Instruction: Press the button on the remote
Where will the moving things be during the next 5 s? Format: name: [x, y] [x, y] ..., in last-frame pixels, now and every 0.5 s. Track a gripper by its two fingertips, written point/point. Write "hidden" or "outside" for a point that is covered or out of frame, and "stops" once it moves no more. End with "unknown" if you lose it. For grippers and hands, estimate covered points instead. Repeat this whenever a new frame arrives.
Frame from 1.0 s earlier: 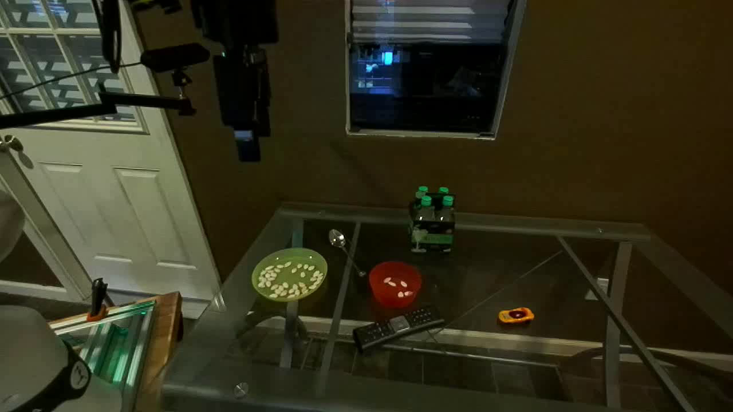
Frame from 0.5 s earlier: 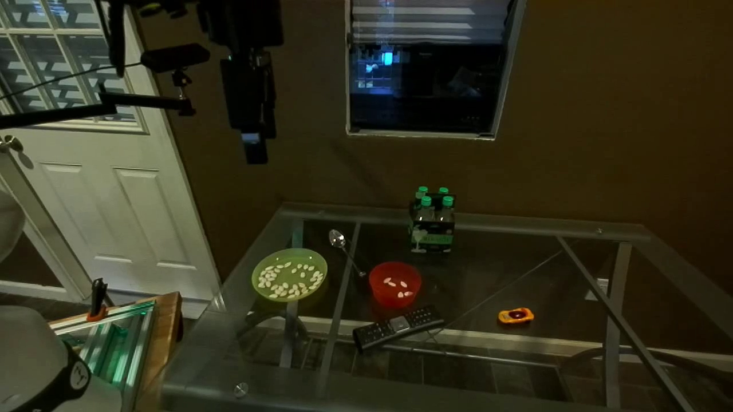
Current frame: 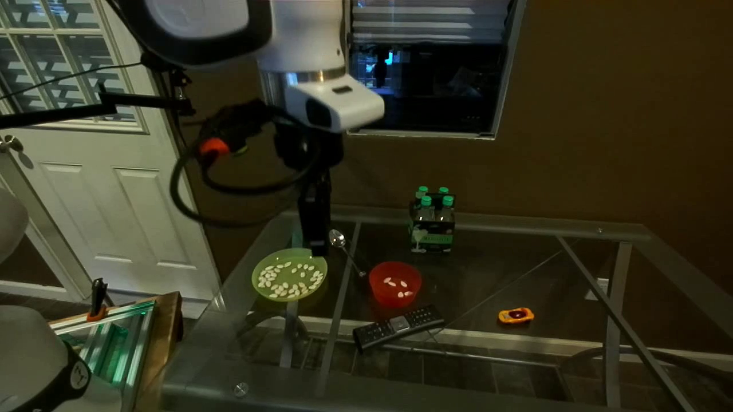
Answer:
gripper: [322, 255]/[325, 226] [330, 314]/[331, 302] [341, 314]/[341, 313] [341, 310]/[341, 310] [349, 315]/[349, 315] [354, 322]/[354, 322] [358, 327]/[358, 327] [358, 328]/[358, 328] [358, 327]/[358, 327] [355, 330]/[355, 329] [351, 322]/[351, 321]

